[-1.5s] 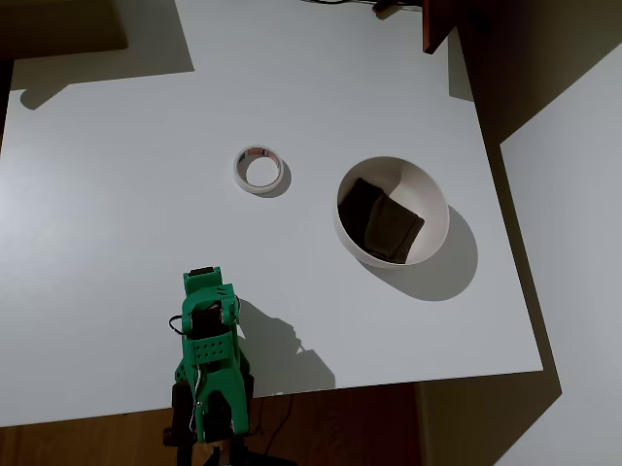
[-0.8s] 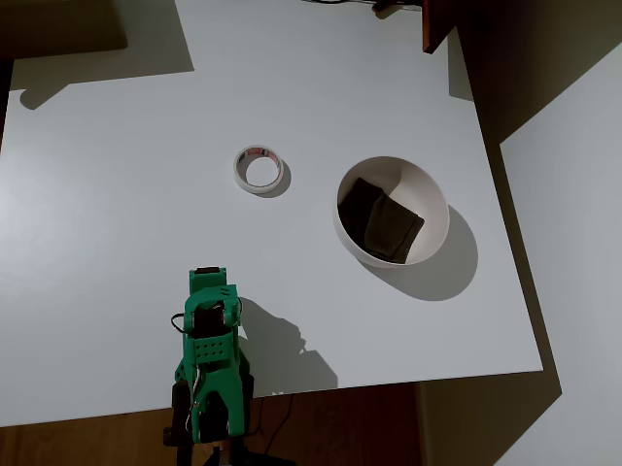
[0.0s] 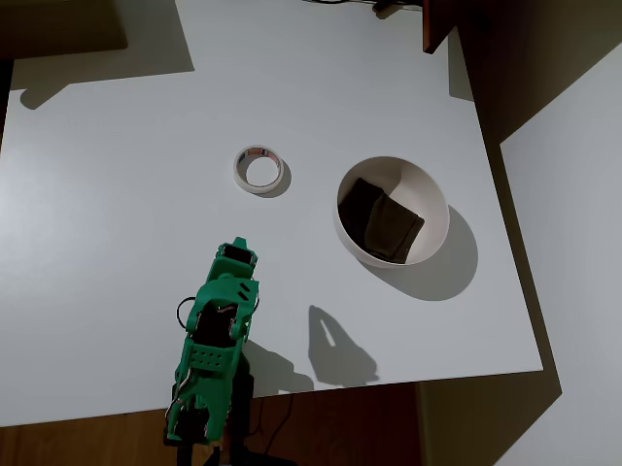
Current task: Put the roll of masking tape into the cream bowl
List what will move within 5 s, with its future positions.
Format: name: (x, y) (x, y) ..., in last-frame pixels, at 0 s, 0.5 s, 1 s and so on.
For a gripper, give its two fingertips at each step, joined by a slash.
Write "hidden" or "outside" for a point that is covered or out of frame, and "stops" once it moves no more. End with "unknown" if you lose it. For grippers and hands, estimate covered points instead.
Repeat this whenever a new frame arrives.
roll of masking tape: (259, 169) (259, 169) (259, 169) (259, 169) (259, 169) (259, 169) (259, 169) (258, 170) (253, 168) (239, 140) (225, 113)
gripper: (242, 239)/(242, 239) (243, 205)/(243, 205) (261, 183)/(262, 183) (254, 174)/(255, 171) (245, 179)/(252, 153) (265, 190)/(273, 166) (256, 191)/(263, 168) (251, 200)/(256, 182) (247, 195)/(248, 192) (217, 170)/(217, 166) (222, 146)/(223, 142)

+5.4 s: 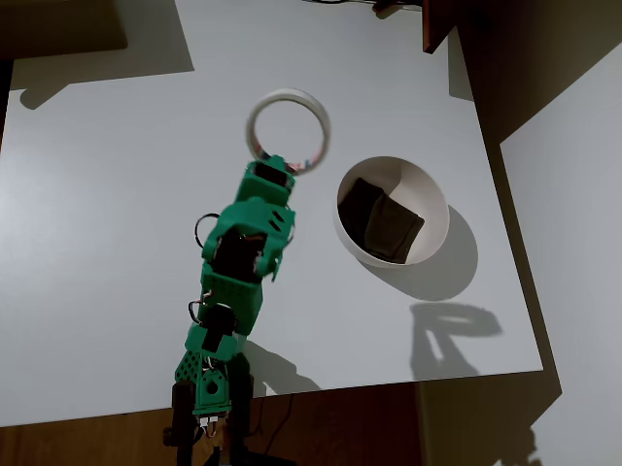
roll of masking tape: (288, 132) (404, 169) (418, 192) (400, 206) (382, 219) stops
gripper: (276, 163)/(278, 159) (385, 194)/(388, 191) (400, 212)/(403, 209) (378, 232)/(381, 229) (386, 217)/(397, 208) (380, 199)/(380, 199) (277, 165)/(277, 165) (208, 211)/(208, 211) (209, 240)/(209, 240) (210, 256)/(210, 256) (210, 267)/(210, 267)

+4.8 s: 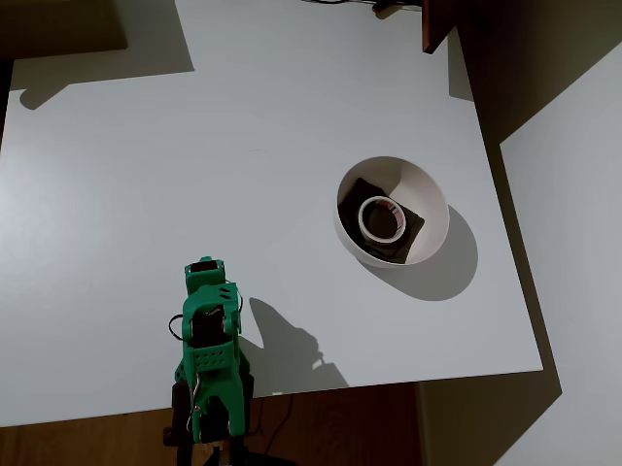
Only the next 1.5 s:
gripper: (209, 261)/(209, 261) (209, 275)/(209, 275) stops

